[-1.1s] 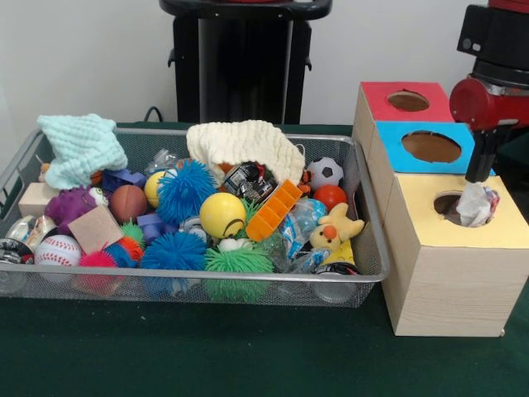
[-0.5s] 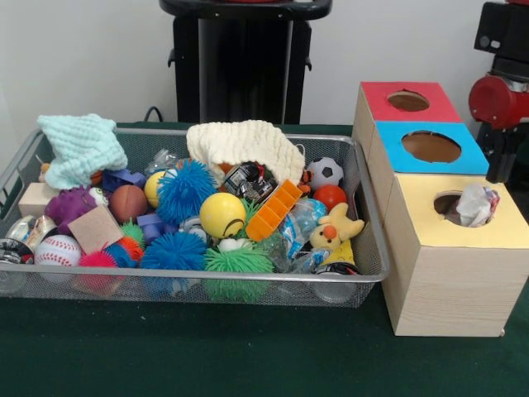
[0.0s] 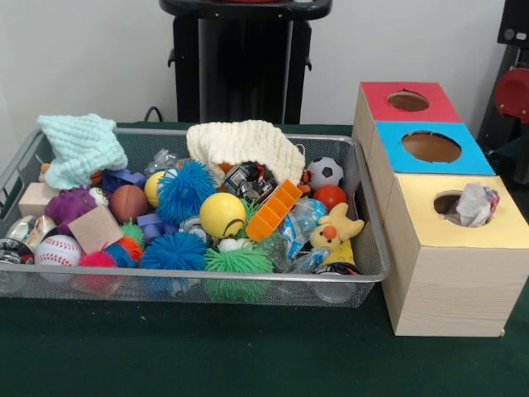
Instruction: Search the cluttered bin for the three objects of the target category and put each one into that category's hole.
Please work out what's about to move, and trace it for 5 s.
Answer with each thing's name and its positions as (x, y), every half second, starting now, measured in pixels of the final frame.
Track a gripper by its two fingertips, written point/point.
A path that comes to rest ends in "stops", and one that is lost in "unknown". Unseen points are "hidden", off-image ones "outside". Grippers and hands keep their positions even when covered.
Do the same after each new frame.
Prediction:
gripper: (522, 180)/(522, 180) outside (524, 192)/(524, 192) (504, 200)/(504, 200) (497, 201)/(497, 201) (503, 200)/(503, 200) (502, 197)/(502, 197) (482, 192)/(482, 192) (476, 196)/(476, 196) (481, 208)/(481, 208) (482, 209)/(482, 209)

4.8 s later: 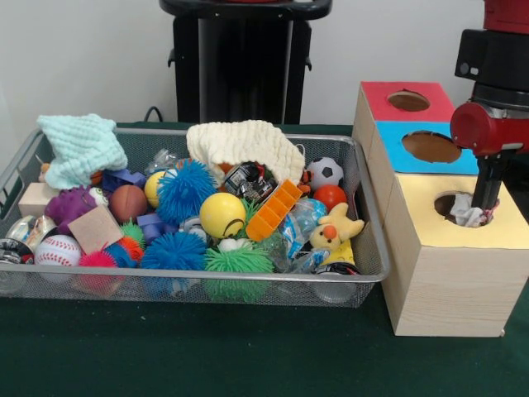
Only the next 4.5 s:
crumpled white paper: (472, 211) (473, 212) (470, 213) (465, 215) hidden hidden hidden (451, 214) stops
gripper: (481, 208)/(481, 208) (482, 210)/(482, 210) (485, 214)/(485, 214) (460, 229)/(460, 229) (436, 249)/(436, 249) (437, 253)/(437, 253) (453, 235)/(453, 235) (468, 155)/(468, 155) (485, 127)/(485, 127) (482, 152)/(482, 152)

